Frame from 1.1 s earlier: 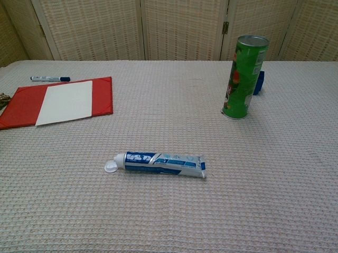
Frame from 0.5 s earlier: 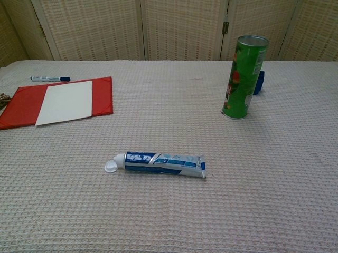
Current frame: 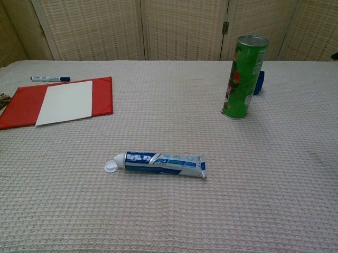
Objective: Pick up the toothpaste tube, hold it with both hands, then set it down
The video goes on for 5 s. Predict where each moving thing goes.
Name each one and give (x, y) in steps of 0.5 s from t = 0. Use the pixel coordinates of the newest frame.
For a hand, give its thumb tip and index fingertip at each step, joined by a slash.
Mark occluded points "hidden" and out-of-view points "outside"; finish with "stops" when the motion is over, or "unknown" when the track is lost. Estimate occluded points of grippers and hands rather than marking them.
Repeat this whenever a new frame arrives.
blue and white toothpaste tube: (159, 164) (159, 164) (159, 164) (159, 164) (158, 163) (156, 154) (154, 126) (153, 113) (139, 119) (137, 127) (136, 132)
left robot hand: outside outside outside outside outside outside outside (44, 103)/(67, 32) (73, 107)/(98, 37) (78, 106)/(103, 37) (75, 104)/(100, 32)
right robot hand: (337, 129)/(332, 57) (271, 155)/(236, 99) (193, 172)/(168, 137) (169, 176)/(152, 148) (158, 172)/(147, 151) (154, 159)/(145, 141) (155, 130)/(148, 108) (155, 118)/(149, 92) (141, 125)/(135, 99) (139, 133)/(132, 108) (139, 139)/(132, 115)

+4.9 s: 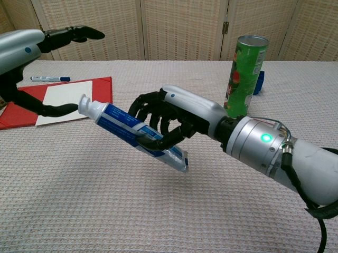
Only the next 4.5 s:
blue and white toothpaste tube: (135, 133) (143, 126) (114, 126) (95, 124) (89, 123) (89, 128) (124, 140) (163, 154) (170, 162) (170, 162)
left robot hand: (78, 106)/(104, 36) (66, 95)/(82, 18) (62, 39)/(98, 21) (72, 26)/(111, 30) (86, 46)/(120, 44) (90, 59)/(121, 54) (58, 31)/(97, 35) (24, 35)/(61, 39) (10, 37)/(46, 40) outside
right robot hand: (137, 140)/(130, 116) (147, 133)/(140, 109) (120, 134)/(114, 109) (102, 132)/(96, 106) (92, 130)/(87, 104) (87, 131)/(82, 107) (122, 144)/(115, 123) (164, 155)/(149, 131) (219, 134)/(203, 111) (280, 97)/(278, 95)

